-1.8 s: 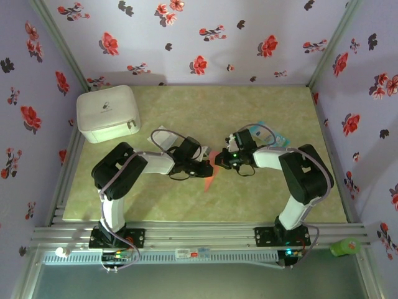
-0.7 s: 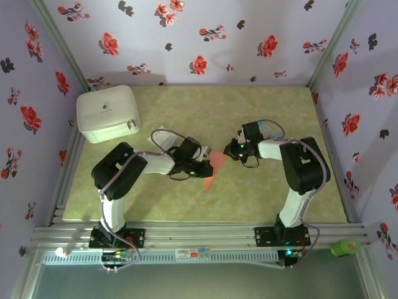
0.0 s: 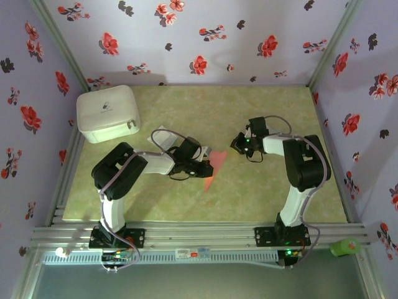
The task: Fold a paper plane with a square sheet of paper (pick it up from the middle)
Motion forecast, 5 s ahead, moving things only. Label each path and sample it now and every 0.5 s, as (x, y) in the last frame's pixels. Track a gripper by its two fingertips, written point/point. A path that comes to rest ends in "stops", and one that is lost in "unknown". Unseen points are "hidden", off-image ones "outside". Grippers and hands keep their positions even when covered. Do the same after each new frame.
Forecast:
robot's left gripper: (213, 174)/(213, 174) (213, 174)/(213, 174) (213, 174)/(213, 174) (212, 173)/(212, 173) (222, 171)/(222, 171) (219, 178)/(219, 178) (213, 184)/(213, 184) (205, 194)/(206, 194) (210, 179)/(210, 179) stops
robot's right gripper: (232, 147)/(232, 147) (224, 152)/(224, 152) (220, 160)/(220, 160) (221, 160)/(221, 160) (221, 160)/(221, 160) (221, 160)/(221, 160) (221, 160)/(221, 160) (221, 160)/(221, 160) (221, 160)/(221, 160) (221, 159)/(221, 160) (215, 159)/(216, 160)

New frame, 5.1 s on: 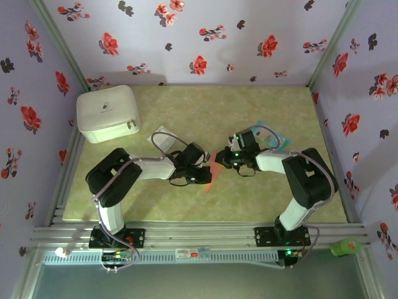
robot's left gripper: (210, 180)/(211, 180) (211, 180)/(211, 180) (211, 180)/(211, 180) (211, 180)/(211, 180) (220, 170)/(220, 170) (217, 178)/(218, 178) (208, 193)/(209, 193) (199, 181)/(201, 181) (204, 172)/(207, 171) (207, 173)/(210, 172) (211, 172)/(215, 171)
robot's right gripper: (215, 160)/(216, 161) (224, 155)/(225, 156) (223, 153)/(224, 154) (219, 163)/(220, 163) (220, 162)/(220, 162) (220, 162)/(220, 162) (220, 162)/(220, 162) (220, 158)/(221, 159) (227, 159)/(229, 161) (228, 162)/(230, 165) (228, 164)/(231, 166)

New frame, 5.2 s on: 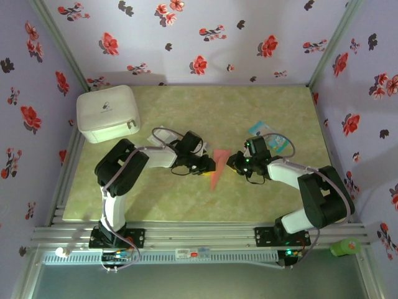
pink folded paper plane: (219, 164) (221, 162) (216, 161) (211, 161) (210, 161) (209, 162) (208, 163) (208, 163) (208, 163) (207, 163) (203, 162)
robot's left gripper: (213, 171)/(216, 170) (217, 169)/(217, 168) (211, 164)/(212, 164) (207, 166)/(207, 166) (205, 166)/(208, 166) (204, 164)/(210, 163) (203, 165)/(211, 164) (204, 167)/(211, 166) (205, 169)/(210, 169) stops
robot's right gripper: (228, 164)/(230, 166) (227, 164)/(230, 166) (219, 157)/(224, 162) (216, 161)/(218, 163) stops

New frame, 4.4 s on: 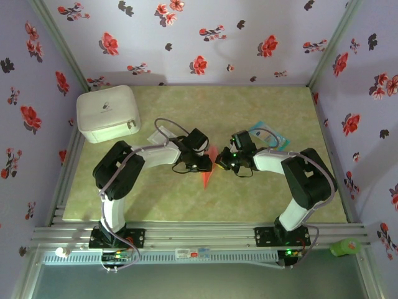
pink folded paper plane: (208, 163) (204, 162) (199, 161) (199, 160) (199, 160) (199, 159) (201, 157) stops
robot's left gripper: (207, 170)/(210, 170) (207, 171)/(210, 170) (198, 167)/(199, 167) (195, 164)/(197, 164) (195, 166)/(196, 166) (195, 165)/(198, 165) (196, 163)/(203, 163) stops
robot's right gripper: (216, 163)/(216, 163) (215, 162)/(216, 162) (218, 156)/(224, 161) (224, 155)/(229, 160) (224, 156)/(230, 160) (224, 157)/(230, 161) (227, 158)/(233, 163) stops

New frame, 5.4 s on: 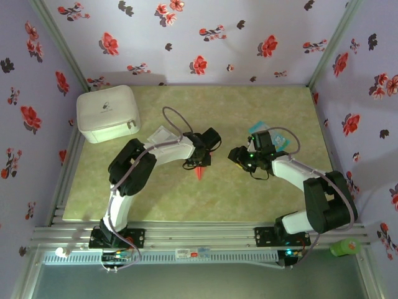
robot's left gripper: (197, 162)/(201, 162) (197, 163)/(204, 163) (197, 162)/(205, 162) (198, 158)/(206, 157) (194, 148)/(203, 146) (169, 147)/(177, 145) (129, 150)/(150, 144) (100, 148)/(124, 143) (110, 144)/(132, 142) (105, 142)/(127, 138) (105, 142)/(127, 138)
robot's right gripper: (230, 157)/(236, 162) (230, 157)/(236, 162) (229, 157)/(236, 162) (231, 157)/(237, 162) (233, 152)/(240, 157) (252, 137)/(264, 141) (271, 137)/(290, 141) (265, 139)/(283, 141) (268, 137)/(289, 141) stops

